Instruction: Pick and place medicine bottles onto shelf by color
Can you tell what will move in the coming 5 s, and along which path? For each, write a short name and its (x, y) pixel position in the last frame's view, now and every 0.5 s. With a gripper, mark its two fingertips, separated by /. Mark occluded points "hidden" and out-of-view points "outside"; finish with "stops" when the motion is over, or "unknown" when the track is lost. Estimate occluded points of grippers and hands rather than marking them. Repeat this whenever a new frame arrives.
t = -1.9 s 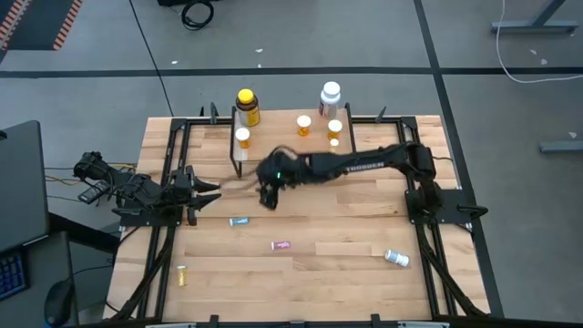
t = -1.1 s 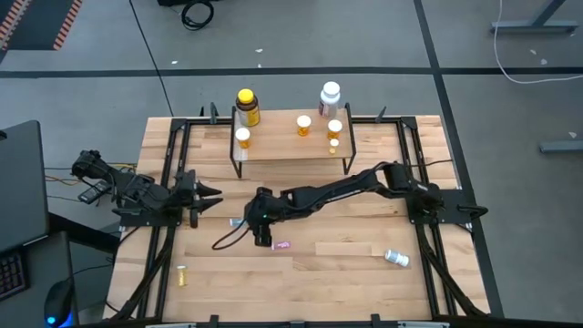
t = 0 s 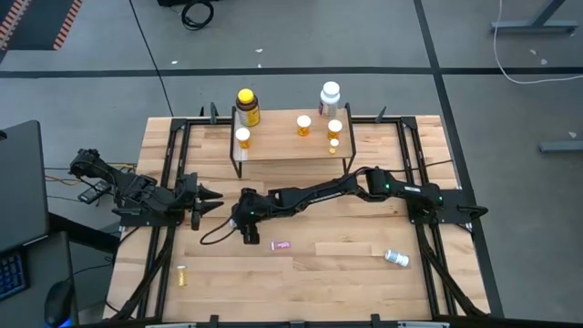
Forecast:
small light blue bottle: (239, 221) (239, 221) (239, 221) (239, 221) (239, 221) (239, 217) (242, 204) (240, 196) (232, 192) stops
robot's right gripper: (234, 229)/(234, 215) (234, 228)/(234, 214) (236, 231)/(236, 218) (237, 229)/(238, 216) (240, 225)/(240, 216) (241, 222)/(241, 216) (246, 209)/(247, 203) (243, 201)/(244, 194) (233, 196)/(235, 189) stops

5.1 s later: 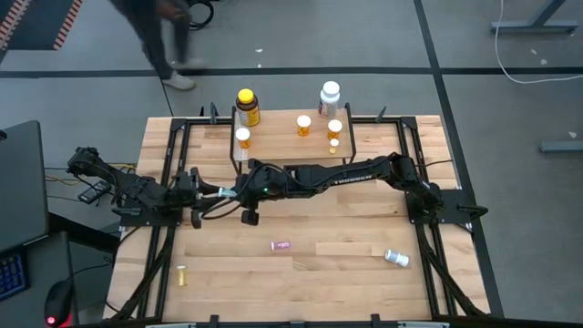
small light blue bottle: (228, 192) (230, 193) (228, 194) (227, 195) (227, 196) (227, 198) (227, 197) (229, 191) (235, 177) (243, 162) (253, 158)
robot's right gripper: (230, 198)/(231, 191) (232, 200)/(233, 192) (231, 202)/(232, 195) (230, 205)/(231, 197) (227, 207)/(228, 199) (227, 207)/(228, 199) (229, 200)/(230, 192) (231, 195)/(232, 188) (237, 181)/(238, 174) (238, 170)/(240, 162) (255, 164)/(256, 157)

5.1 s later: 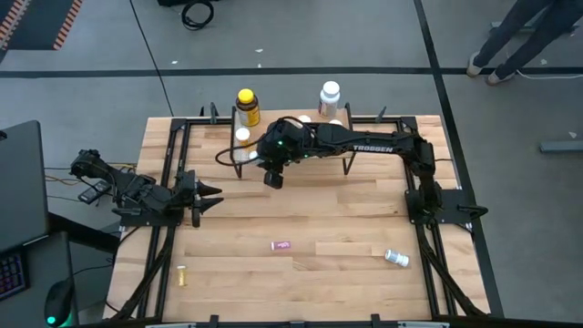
small light blue bottle: (255, 158) (287, 150) (293, 148) (299, 145) (302, 145) (299, 148) (293, 147) (278, 147) (270, 147) (265, 148) (261, 149)
robot's right gripper: (258, 167)/(259, 160) (281, 158)/(284, 152) (296, 150)/(299, 144) (296, 143)/(300, 138) (295, 147)/(300, 142) (293, 150)/(299, 145) (286, 149)/(292, 145) (274, 148)/(279, 144) (264, 151)/(267, 146) (261, 155)/(264, 148) (260, 154)/(263, 147)

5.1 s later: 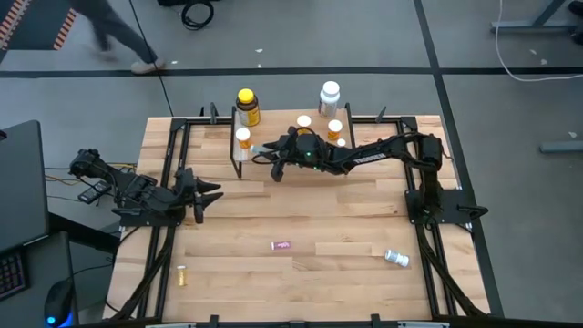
robot's left gripper: (221, 187)/(223, 193) (222, 188)/(224, 194) (222, 188)/(224, 195) (222, 188)/(224, 195) (210, 154)/(215, 162) (209, 146)/(214, 153) stops

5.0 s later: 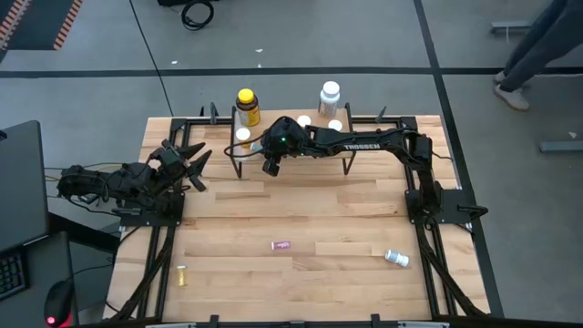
small light blue bottle: (260, 148) (261, 147) (261, 146) (249, 152) (243, 158) (242, 164) (240, 169) (239, 173) (238, 175) (237, 177) (236, 180)
robot's left gripper: (206, 144)/(212, 151) (206, 144)/(212, 150) (206, 144)/(212, 151) (212, 151)/(217, 159) (222, 161)/(224, 169) (232, 167)/(233, 176) stops
robot's right gripper: (259, 152)/(261, 145) (261, 151)/(263, 145) (262, 152)/(264, 146) (250, 154)/(252, 147) (242, 167)/(243, 159) (242, 174)/(242, 166) (243, 175)/(243, 167) (242, 182)/(242, 174) (241, 183)/(241, 175) stops

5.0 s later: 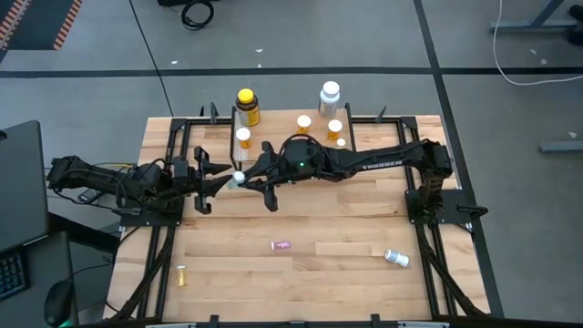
small light blue bottle: (236, 180) (235, 181) (232, 181) (234, 197) (237, 220) (236, 219) (236, 219) hidden hidden hidden hidden
robot's left gripper: (232, 166)/(233, 175) (234, 168)/(235, 176) (233, 167)/(234, 175) (234, 168)/(235, 176) (235, 169)/(236, 178) (229, 171)/(231, 179) (232, 204)/(231, 215) (234, 209)/(229, 224) (239, 217)/(233, 229) stops
robot's right gripper: (238, 186)/(238, 178) (238, 186)/(238, 179) (236, 183)/(236, 176) (234, 179)/(234, 172) (238, 185)/(238, 178) (264, 211)/(264, 201) (280, 217)/(279, 205) (288, 224)/(287, 213) (285, 232)/(284, 220) (284, 236)/(283, 224) (285, 240)/(283, 228)

